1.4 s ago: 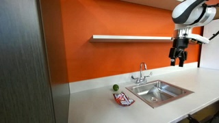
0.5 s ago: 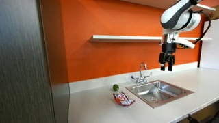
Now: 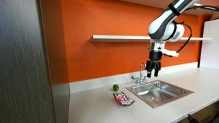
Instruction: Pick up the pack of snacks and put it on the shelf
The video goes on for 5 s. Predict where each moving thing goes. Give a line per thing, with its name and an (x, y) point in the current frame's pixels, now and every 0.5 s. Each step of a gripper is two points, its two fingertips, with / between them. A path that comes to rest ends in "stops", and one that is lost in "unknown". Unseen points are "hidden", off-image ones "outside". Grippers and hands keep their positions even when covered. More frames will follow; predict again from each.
red and silver snack bag: (124, 99) (124, 99) (124, 99) (124, 99) (124, 99) (124, 99) (124, 100) (123, 99) (123, 98) (123, 96) (126, 90)
gripper: (155, 76)/(150, 77) (149, 84)/(143, 86) (142, 88)/(136, 90) (137, 92)/(131, 95) (132, 96)/(126, 99) (130, 98)/(123, 101) (129, 99)/(123, 102) (128, 100)/(125, 101) (126, 100)/(126, 100) (127, 98)/(126, 98) (129, 91)/(128, 91)

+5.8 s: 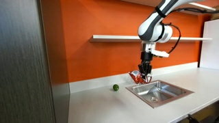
red and silver snack bag: (140, 78) (143, 60) (139, 40) (134, 28) (127, 18) (118, 21) (116, 27) (117, 31) (118, 33) stops
gripper: (144, 79)/(144, 79) (148, 61)/(147, 61) (144, 42)/(143, 42) (139, 26)/(139, 26) (131, 20)/(130, 20) (121, 24)/(120, 24) (118, 29)/(118, 29) (120, 33)/(120, 33) (123, 33)/(119, 33) (126, 28)/(118, 28) (130, 25)/(122, 25)

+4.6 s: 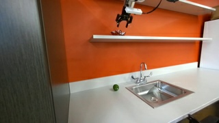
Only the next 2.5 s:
gripper: (126, 27)/(118, 27) (132, 24)/(124, 24) (150, 25)/(140, 25) (167, 41)/(157, 41) (177, 60)/(168, 61) (180, 73)/(171, 74)

